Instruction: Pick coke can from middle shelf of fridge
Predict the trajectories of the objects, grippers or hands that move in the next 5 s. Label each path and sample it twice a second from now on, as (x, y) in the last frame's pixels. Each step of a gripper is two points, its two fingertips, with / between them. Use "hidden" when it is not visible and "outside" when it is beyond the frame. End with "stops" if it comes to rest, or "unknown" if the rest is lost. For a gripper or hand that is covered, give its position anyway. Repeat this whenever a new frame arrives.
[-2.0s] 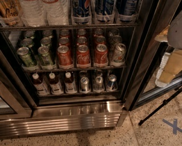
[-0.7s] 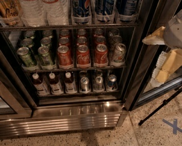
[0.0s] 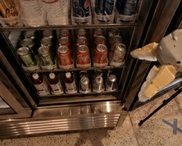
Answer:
robot gripper with yellow fingers: (131, 53)/(140, 100) (128, 54)/(136, 100) (123, 57)/(128, 102) (120, 57)/(122, 102) (117, 58)/(115, 103) (112, 60)/(107, 102) (107, 67)/(102, 106) (104, 70)/(98, 108) (98, 72)/(91, 108) (90, 75)/(83, 108) (87, 73)/(79, 107)

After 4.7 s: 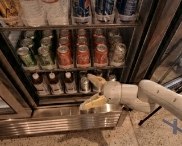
robot gripper with yellow fingers: (88, 75)/(80, 108) (86, 72)/(78, 106) (85, 69)/(76, 104) (84, 67)/(74, 103) (83, 69)/(71, 105) (83, 71)/(70, 108) (84, 75)/(71, 115) (88, 78)/(71, 116) (92, 75)/(71, 111) (95, 73)/(72, 107) (102, 72)/(76, 101)

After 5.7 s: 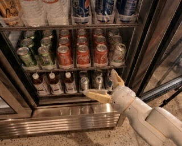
robot gripper with yellow fingers: (113, 70)/(83, 92) (109, 63)/(81, 83) (106, 56)/(78, 75) (109, 58)/(80, 74) (111, 61)/(82, 74) (113, 61)/(84, 73) (114, 62)/(85, 73) (114, 62)/(86, 71) (111, 62)/(89, 69) (112, 61)/(88, 69) (109, 60)/(85, 69)

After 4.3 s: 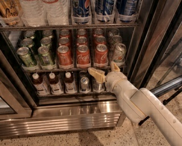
robot gripper with yellow fingers: (112, 62)/(88, 70) (110, 61)/(86, 69) (108, 60)/(90, 66) (106, 59)/(96, 62) (102, 60)/(97, 62) (99, 60)/(94, 62) (103, 59)/(90, 63) (107, 58)/(89, 64) (107, 55)/(88, 61) (107, 52)/(88, 57) (106, 51)/(89, 55)

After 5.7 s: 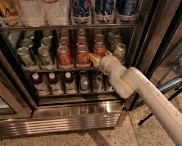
red coke can: (100, 53) (100, 52) (100, 52) (100, 52) (100, 52) (101, 51) (102, 52) (101, 53) (102, 55) (102, 57) (103, 61)
red coke can: (99, 44) (99, 44) (98, 43) (98, 43) (99, 44) (99, 46) (99, 46) (100, 49) (100, 51) (101, 53) (101, 54)
red coke can: (98, 37) (98, 37) (98, 36) (98, 36) (98, 37) (98, 38) (98, 39) (99, 41) (99, 43) (99, 45) (100, 46)
robot gripper with yellow fingers: (106, 50)/(89, 54) (106, 50)/(90, 53) (106, 50)/(91, 52) (106, 50)/(91, 52) (107, 50)/(91, 52) (108, 50)/(92, 52) (109, 50)/(92, 53) (109, 51)/(92, 56) (110, 53)/(92, 58) (110, 55)/(93, 61) (111, 58)/(93, 66)

